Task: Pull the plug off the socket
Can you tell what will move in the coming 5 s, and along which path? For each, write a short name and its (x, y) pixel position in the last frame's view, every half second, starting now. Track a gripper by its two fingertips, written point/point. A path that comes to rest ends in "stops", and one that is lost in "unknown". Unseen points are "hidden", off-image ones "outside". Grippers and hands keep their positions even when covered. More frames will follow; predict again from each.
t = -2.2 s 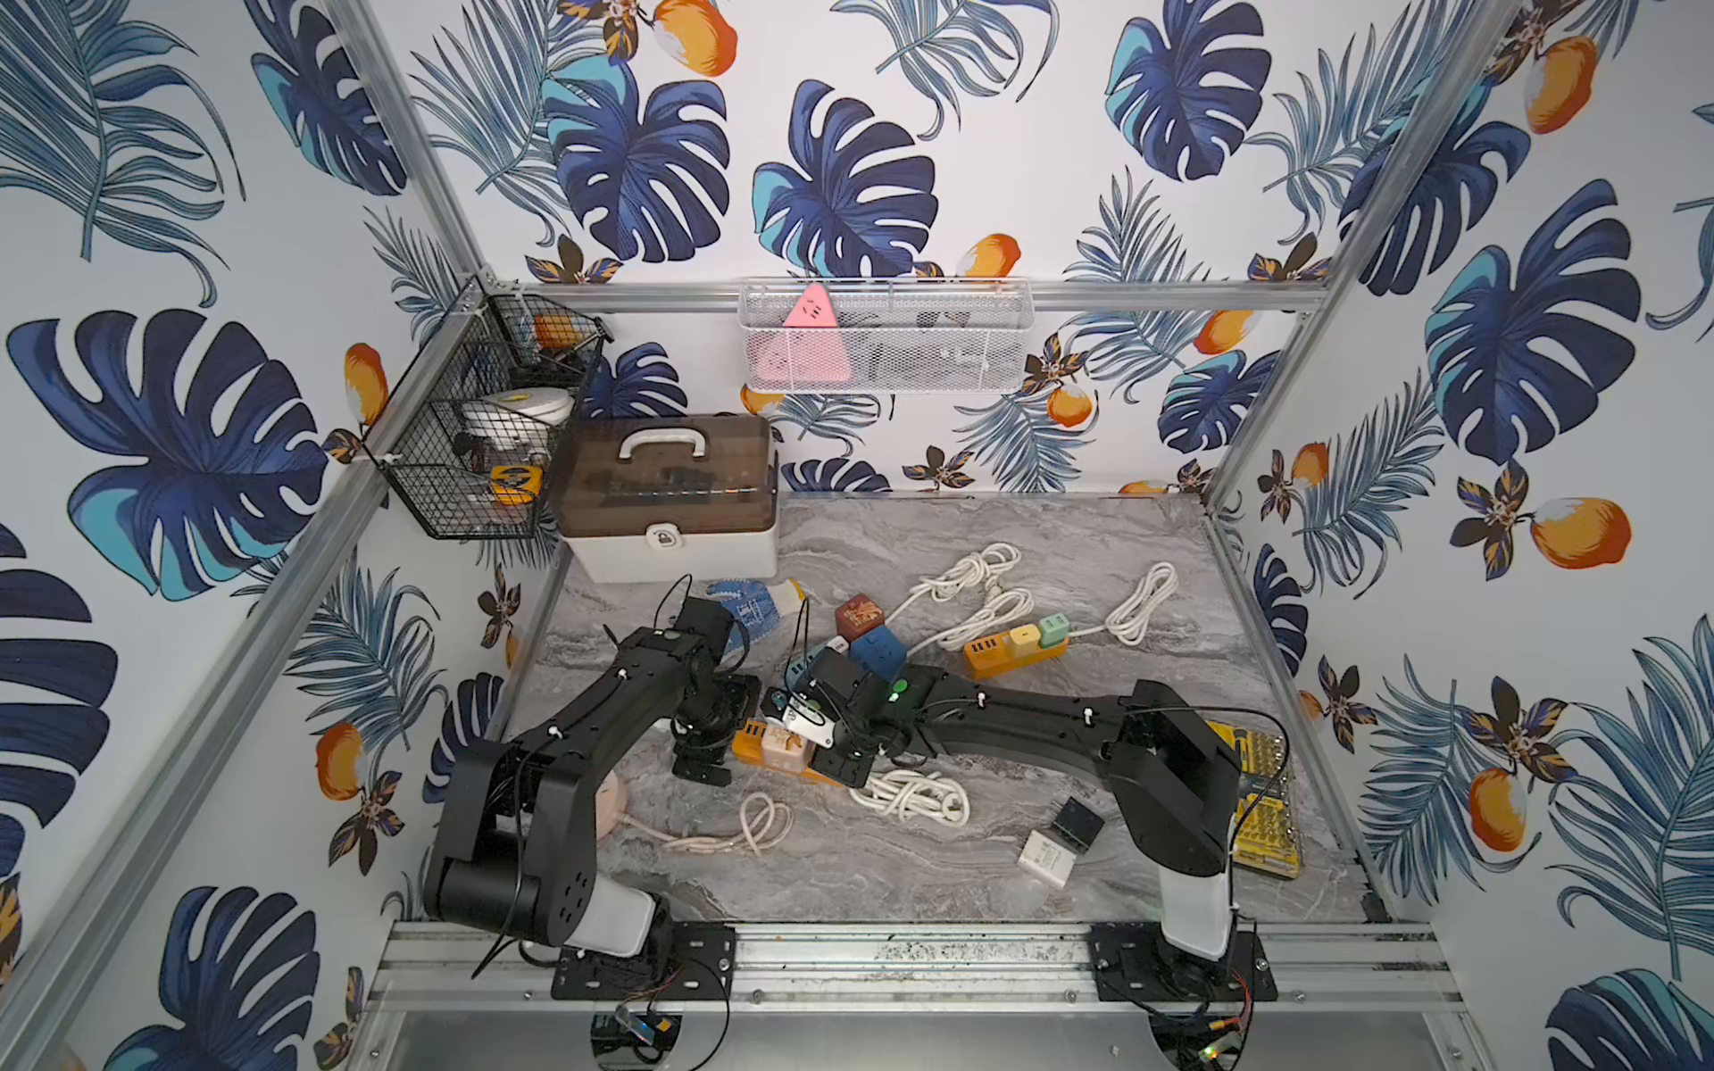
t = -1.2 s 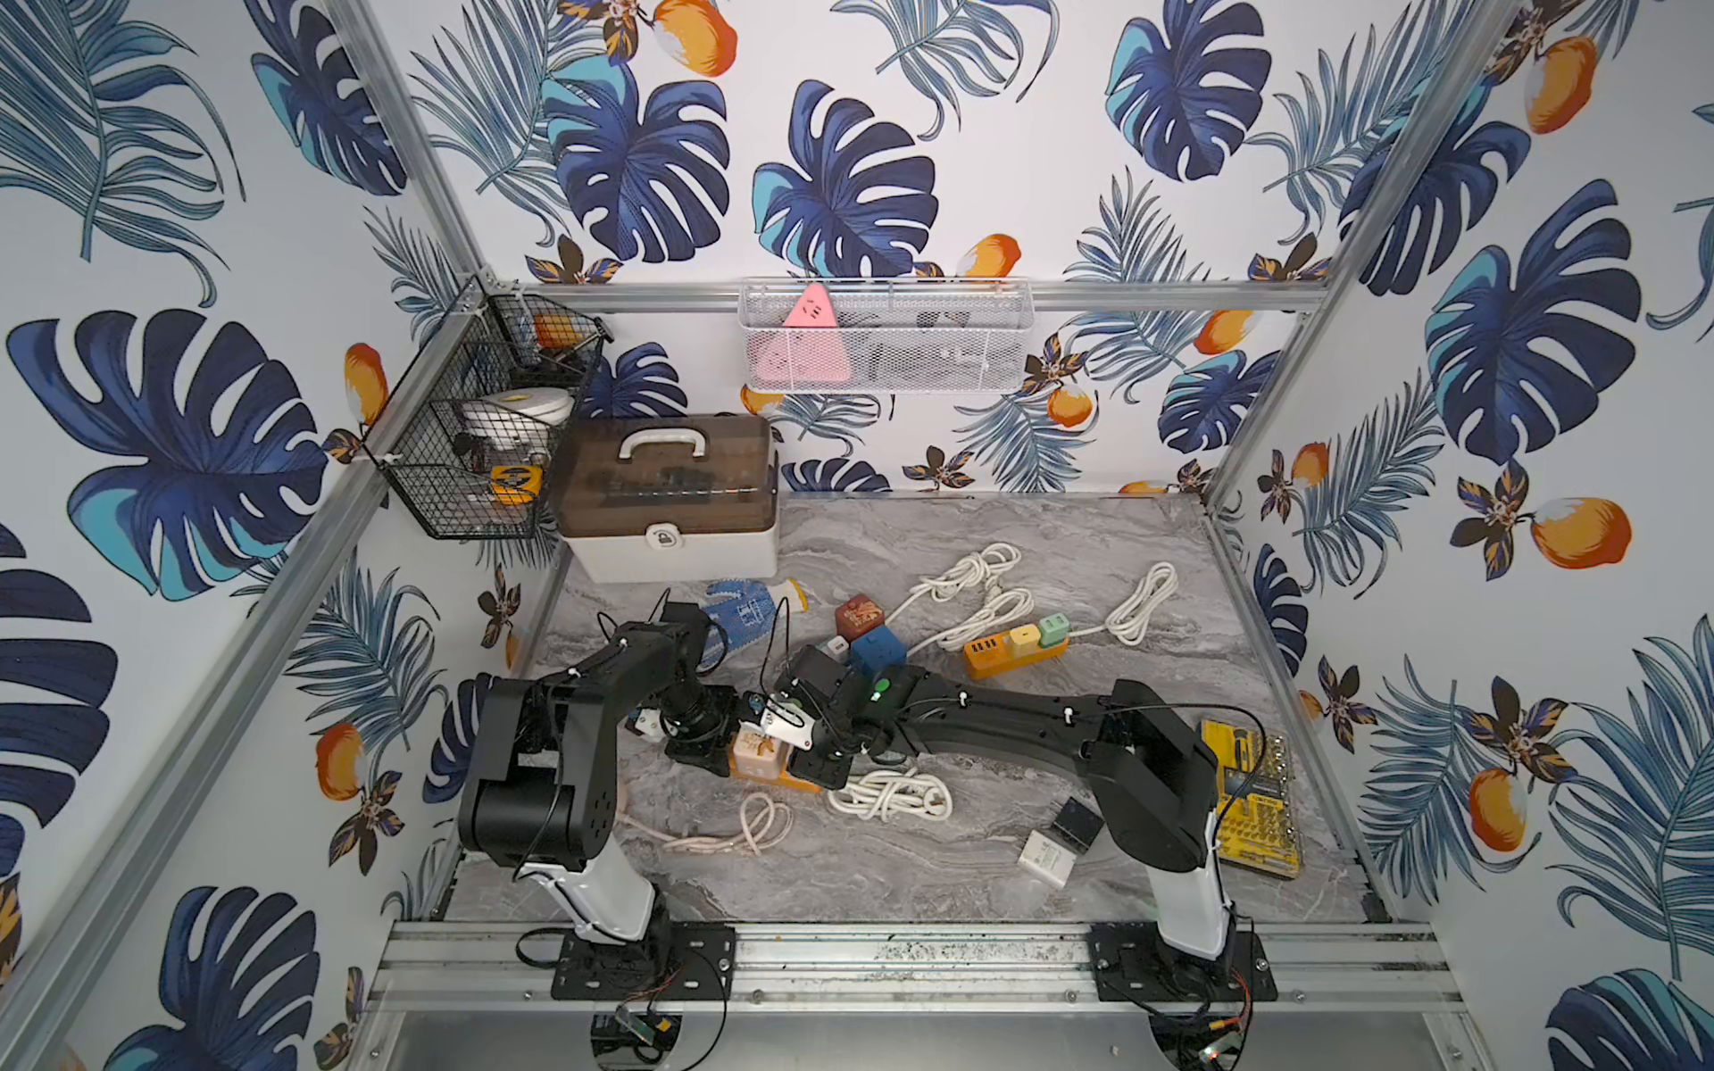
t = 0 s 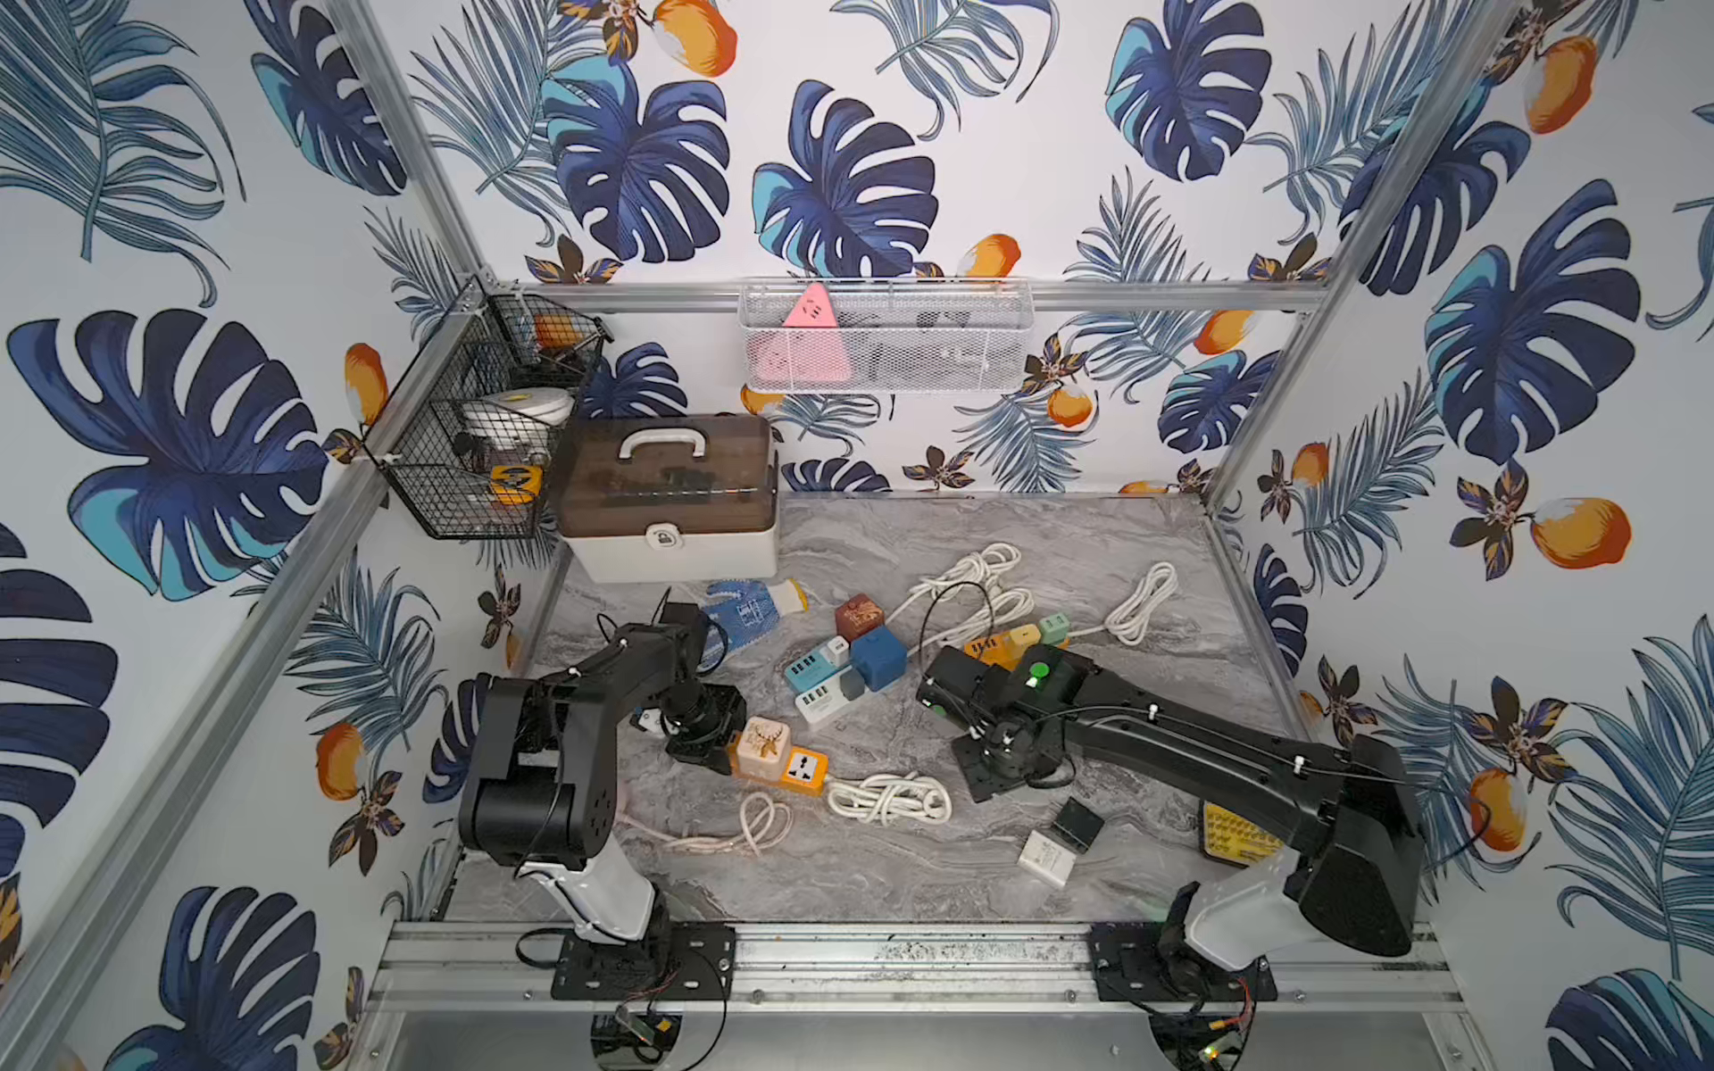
white square plug: hidden (1033, 785) (1055, 789) (1074, 775) (1074, 771) hidden hidden hidden hidden hidden (1074, 771)
robot's right gripper: (976, 781)/(1013, 766) (1011, 779)/(1049, 785) (1038, 782)/(1074, 798) (1050, 753)/(1097, 782) (958, 709)/(1015, 711) (827, 783)/(861, 732) (781, 790)/(806, 732) (747, 774)/(770, 724) (753, 772)/(770, 732) (758, 777)/(773, 737) (750, 758)/(768, 722)

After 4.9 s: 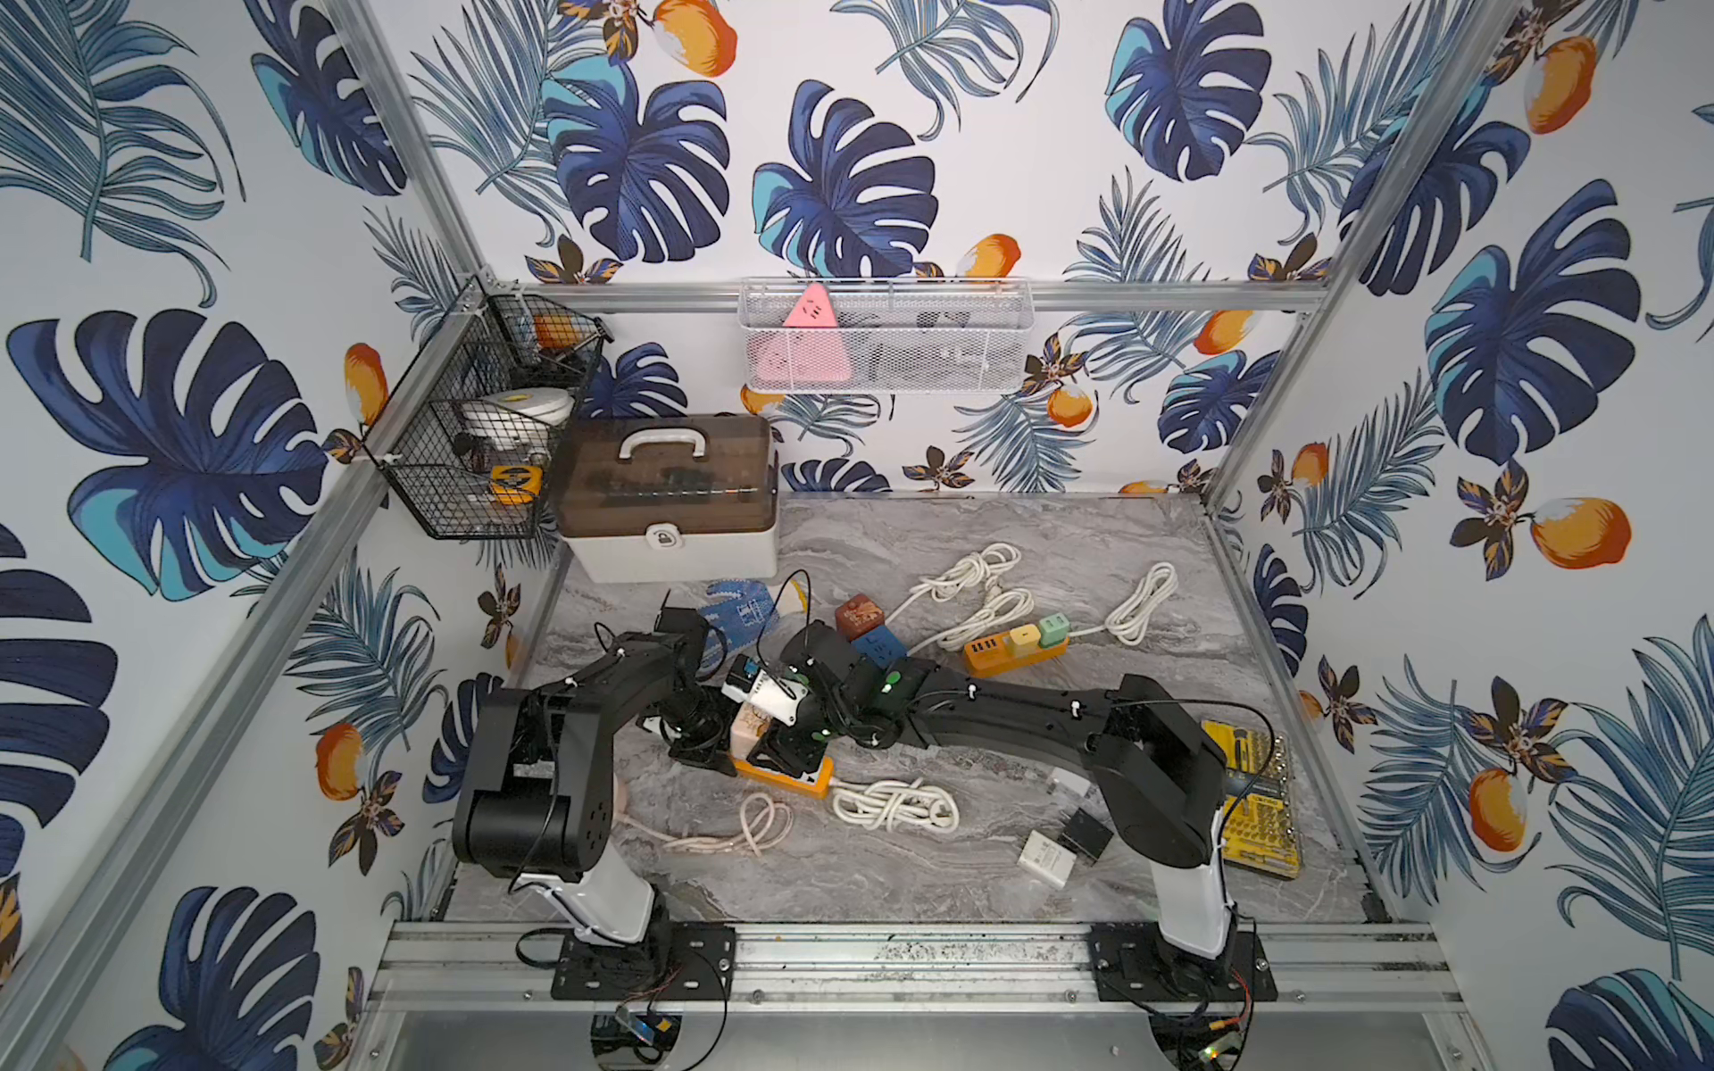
orange power strip with white sockets: (782, 766) (763, 742) (723, 707) (667, 712) (637, 729) stops
pink cube plug: (755, 723) (793, 688) (905, 707) (986, 720) (1037, 758) (1039, 776) (1024, 784) (1031, 780) (1051, 774) stops
robot's left gripper: (733, 771)/(746, 738) (720, 745)/(734, 712) (677, 712)/(691, 681) (618, 713)/(635, 682) (587, 728)/(607, 699) (583, 736)/(603, 706) (576, 736)/(609, 690) (628, 712)/(661, 670) (719, 718)/(746, 681) (750, 730)/(774, 692) (764, 746)/(785, 706)
robot's right gripper: (751, 758)/(768, 721) (785, 718)/(811, 685) (894, 736)/(927, 710) (972, 748)/(1015, 737) (1015, 758)/(1061, 762) (1013, 773)/(1057, 792) (999, 779)/(1037, 807) (1009, 776)/(1041, 808) (1030, 773)/(1062, 806) (1035, 750)/(1076, 791) (1010, 667)/(1056, 690)

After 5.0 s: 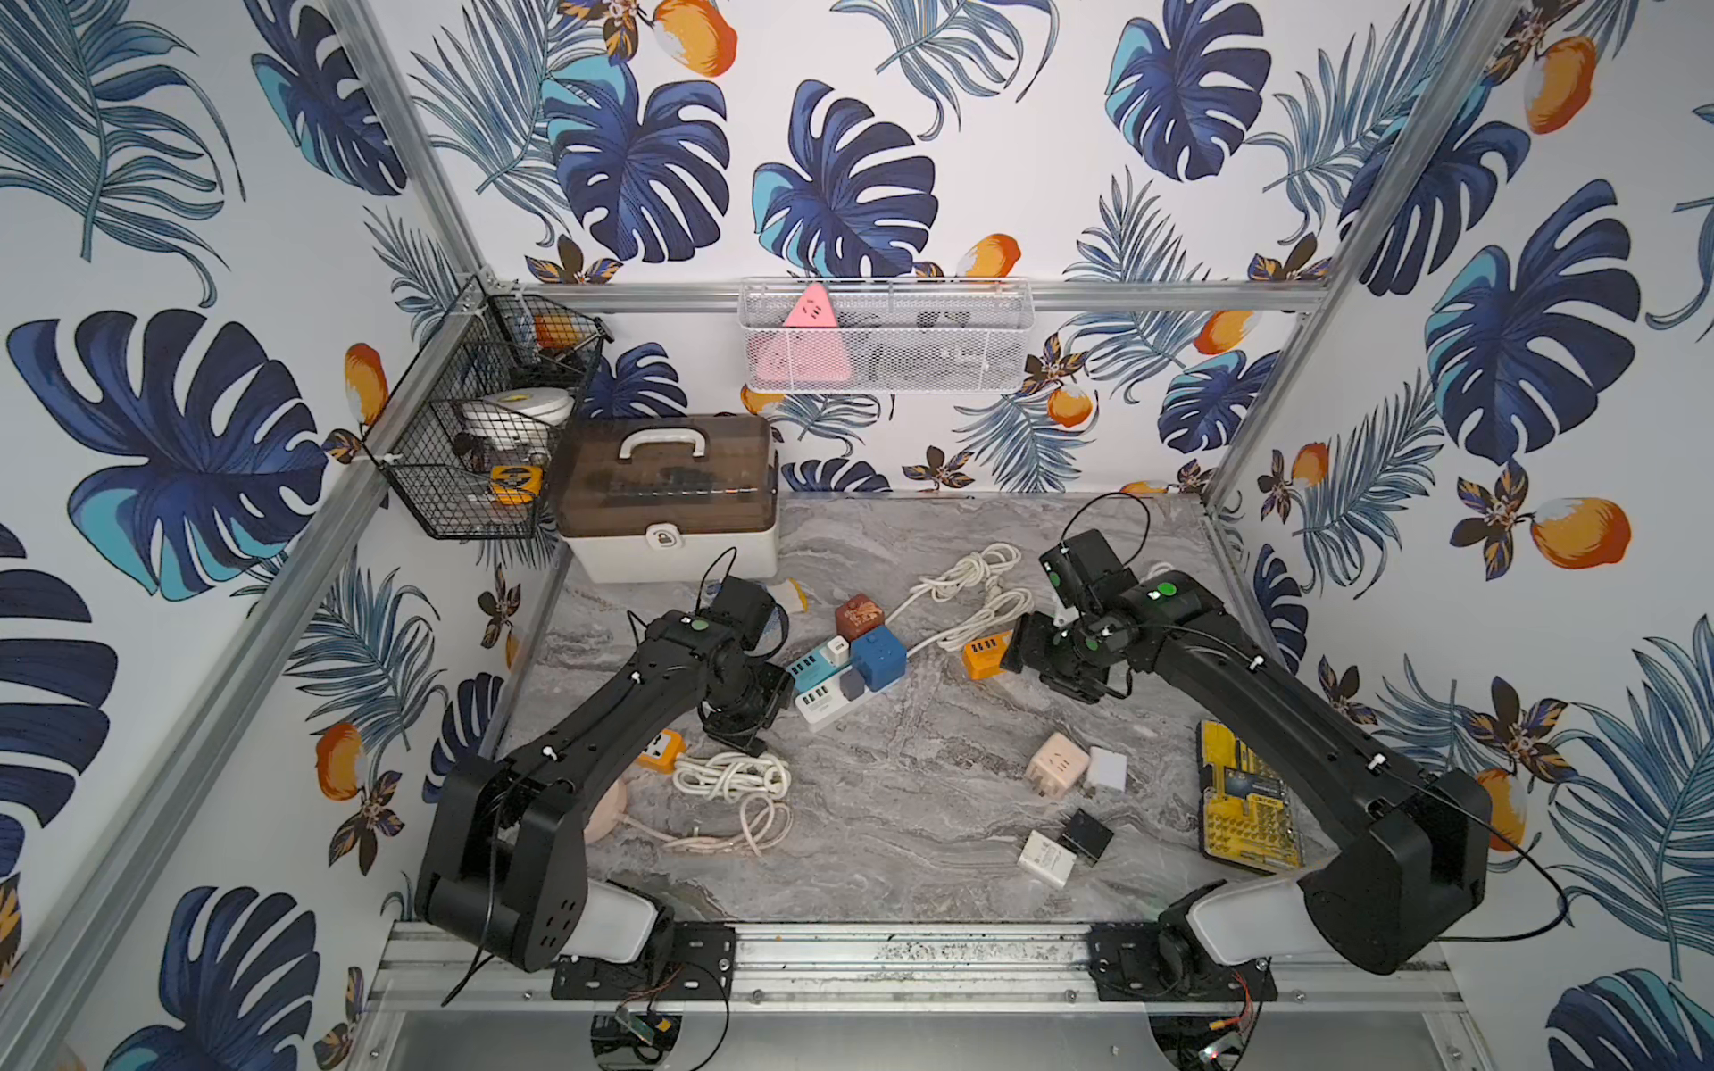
white power strip: (846, 688) (846, 688) (846, 688) (840, 693) (826, 705) (824, 710) (823, 716) (813, 725) stops
blue cube plug: (878, 656) (878, 657) (878, 660) (874, 666) (862, 684) (860, 700) (860, 715) (849, 725) (839, 729) stops
small grey plug: (849, 685) (849, 685) (849, 685) (844, 688) (828, 698) (824, 707) (823, 716) (812, 721) (801, 723) stops
robot's right gripper: (1003, 663)/(1050, 683) (879, 660)/(929, 634) (858, 664)/(908, 636) (865, 669)/(897, 653) (844, 683)/(884, 675) (856, 703)/(899, 706) (845, 713)/(887, 721) (833, 723)/(875, 734) (823, 729)/(870, 740) (847, 751)/(899, 710) (821, 769)/(846, 706)

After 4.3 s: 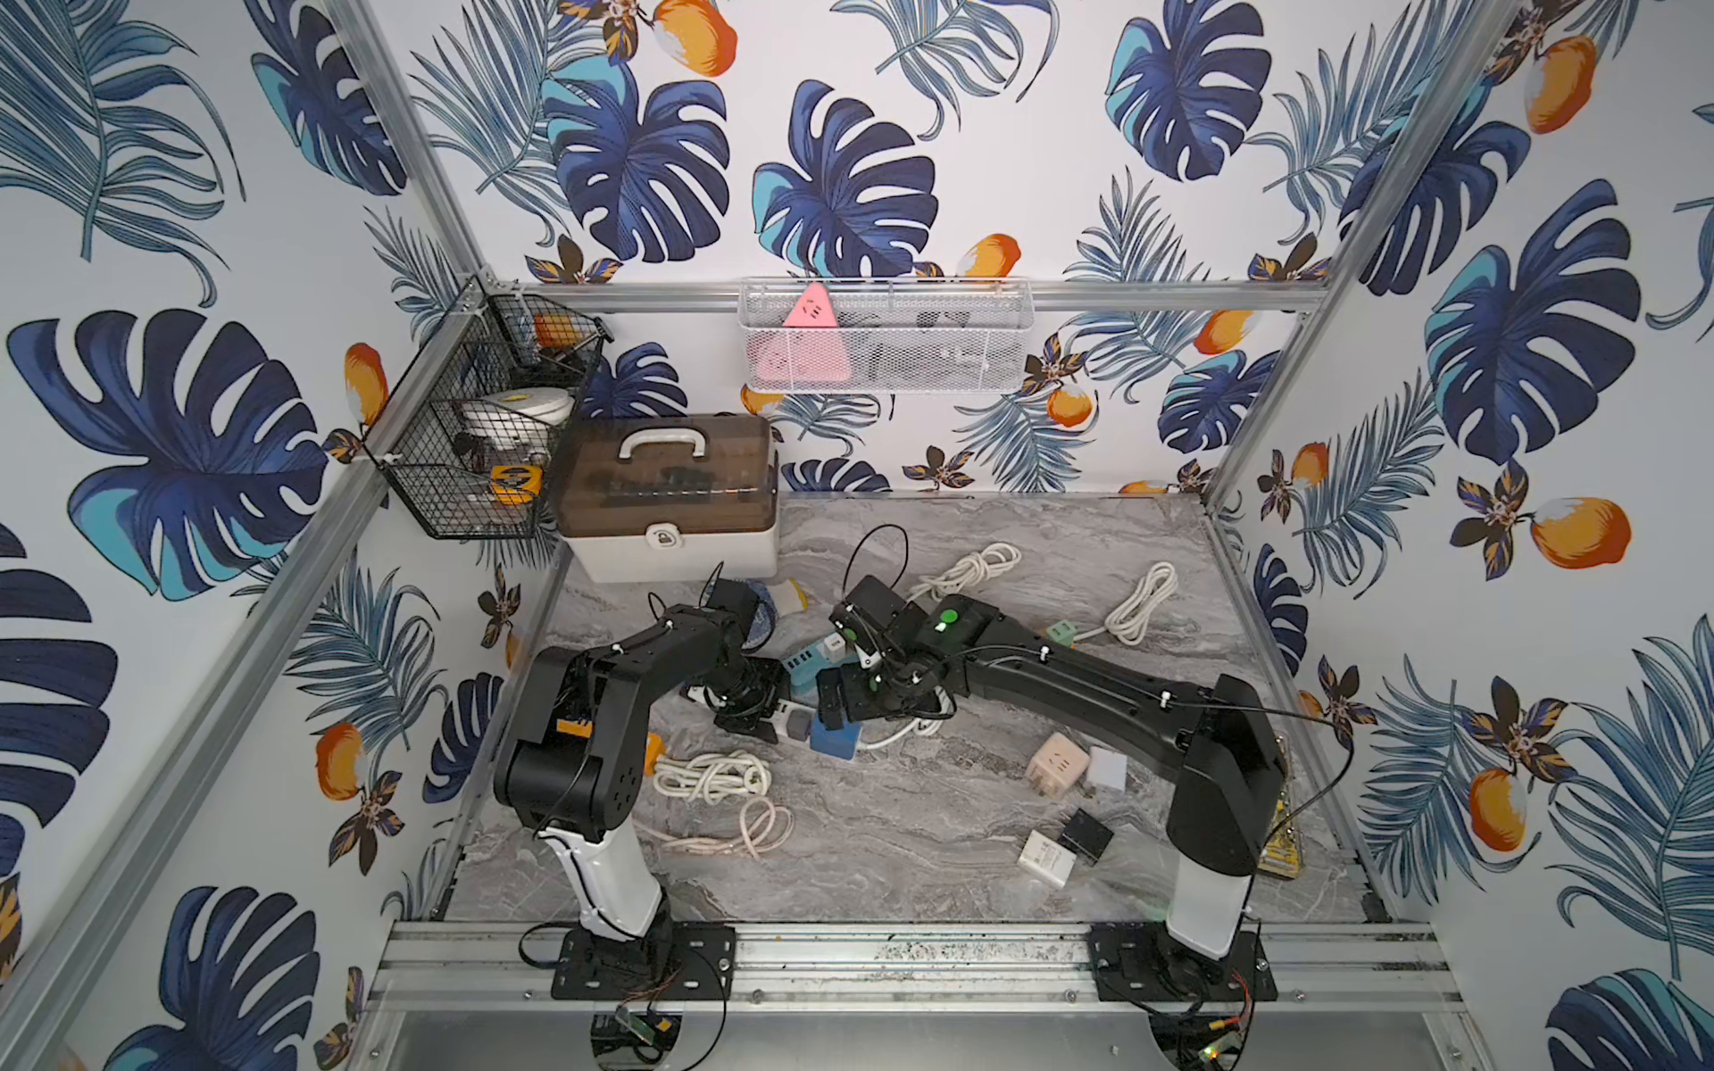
blue cube plug: (836, 731) (832, 732) (829, 733) (826, 736) (833, 747) (871, 776) (937, 817) (1001, 856) (996, 854) (989, 841) (983, 830)
robot's right gripper: (822, 716)/(890, 705) (837, 760)/(867, 698) (820, 756)/(838, 710) (821, 756)/(836, 716) (816, 763)/(834, 724) (827, 763)/(850, 726) (945, 841)/(987, 823) (968, 859)/(1013, 848) (965, 867)/(1024, 851) (943, 814)/(1004, 795) (810, 781)/(842, 734)

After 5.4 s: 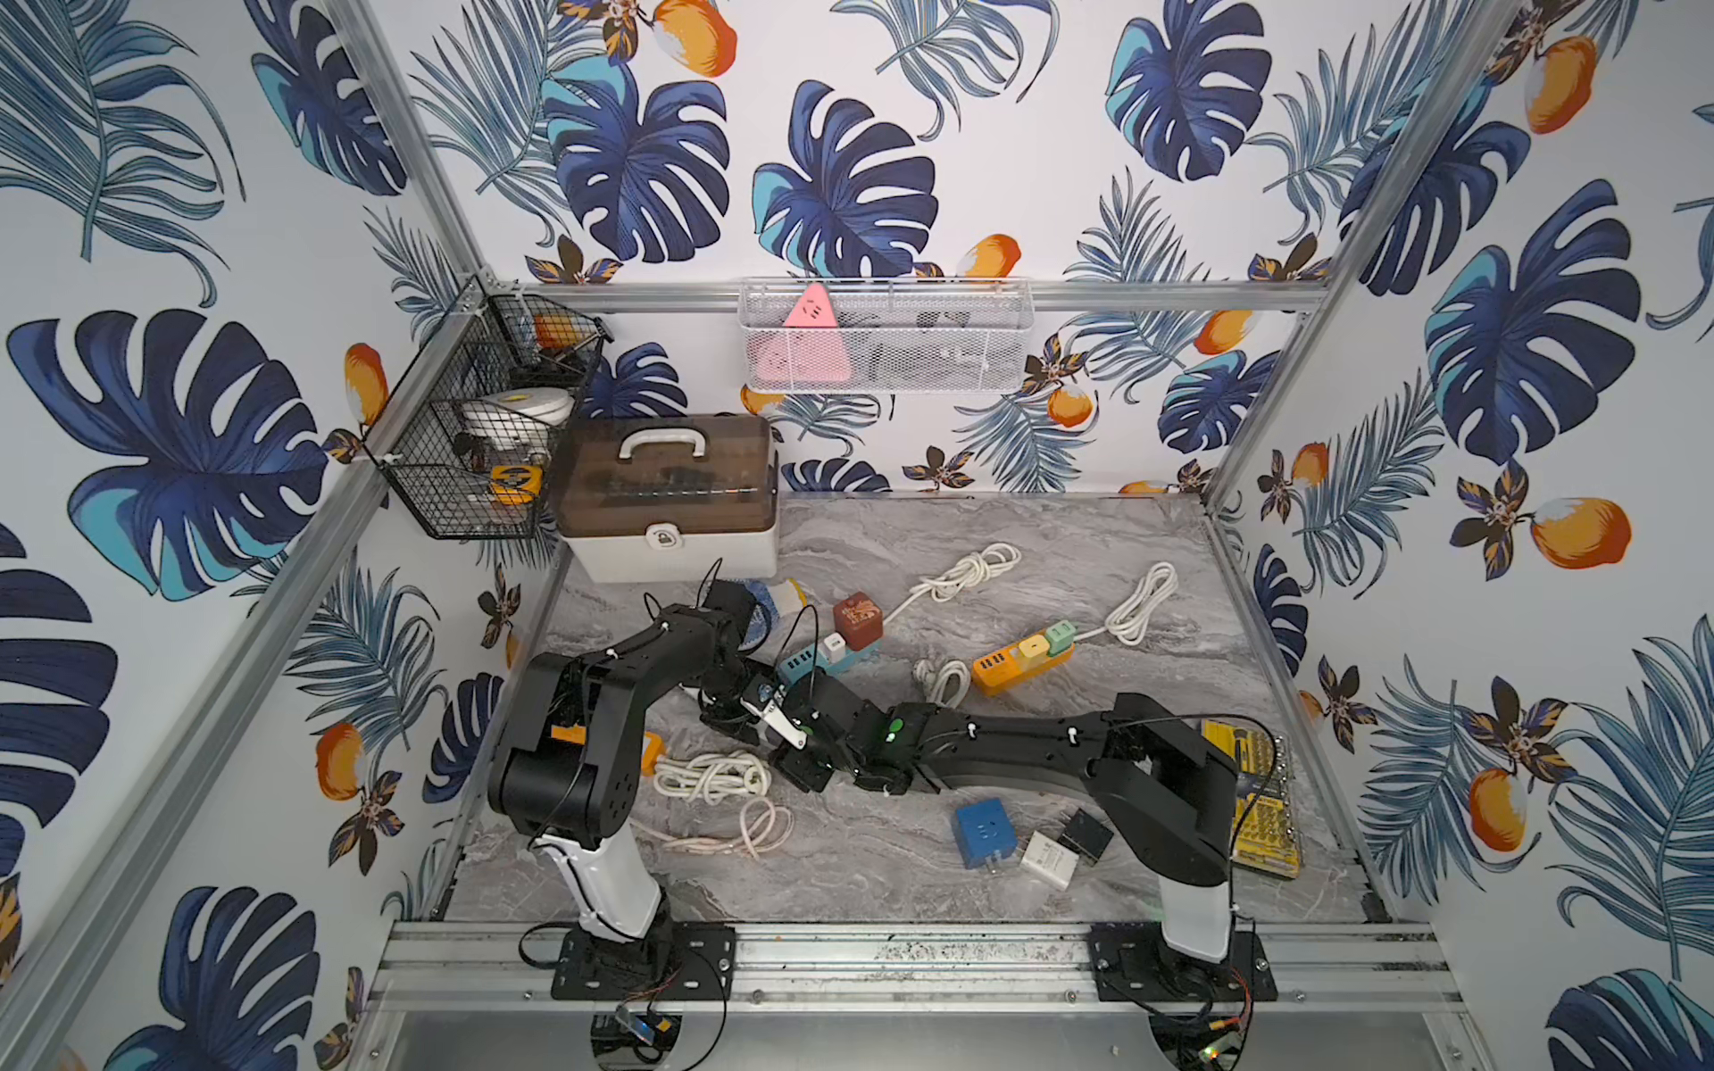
white power strip: hidden hidden (795, 742) (794, 740) (791, 739) (790, 739) (790, 739) (790, 739) (790, 739) (760, 723) (710, 697)
robot's left gripper: (758, 740)/(776, 710) (759, 740)/(776, 710) (759, 740)/(777, 711) (758, 740)/(777, 710) (757, 741)/(776, 711) (756, 745)/(775, 715) (756, 745)/(775, 715) (755, 744)/(774, 714) (755, 743)/(774, 713) (739, 721)/(758, 691) (664, 688)/(682, 658)
robot's right gripper: (772, 756)/(798, 715) (765, 740)/(782, 715) (765, 730)/(776, 712) (779, 716)/(792, 699) (880, 781)/(897, 769) (937, 838)/(957, 828) (937, 873)/(957, 864) (938, 888)/(961, 877) (931, 884)/(964, 867) (913, 825)/(963, 803) (919, 815)/(970, 793)

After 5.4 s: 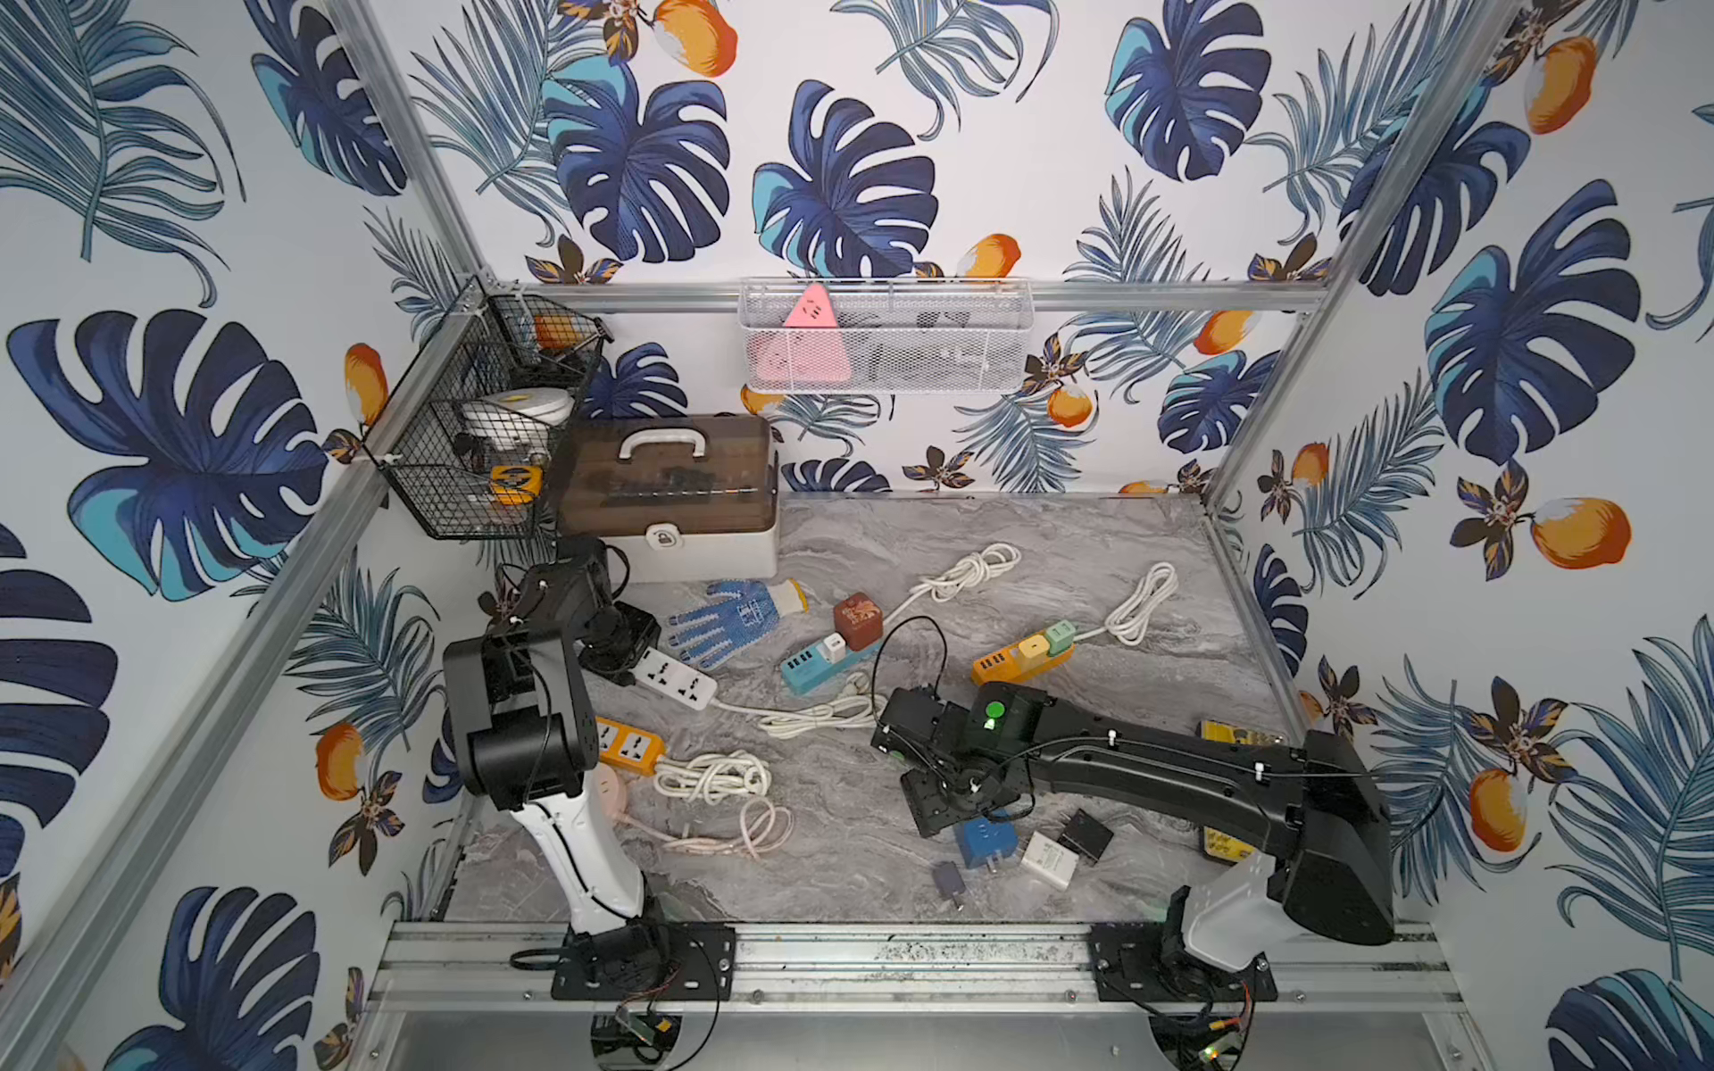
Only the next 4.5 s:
red-brown cube plug: (857, 619) (857, 619) (857, 619) (860, 619) hidden hidden (878, 649) (882, 653) (884, 653) hidden
robot's left gripper: (633, 678)/(651, 649) (626, 688)/(645, 660) (627, 687)/(656, 647) (701, 673)/(730, 633) (757, 685)/(784, 644) (777, 694)/(797, 640) (798, 693)/(809, 645) (812, 687)/(816, 657) stops
robot's right gripper: (923, 811)/(975, 790) (943, 747)/(999, 738) (895, 672)/(946, 663) (836, 626)/(883, 612) (847, 622)/(878, 613) (860, 646)/(897, 641) (858, 654)/(896, 652) stops

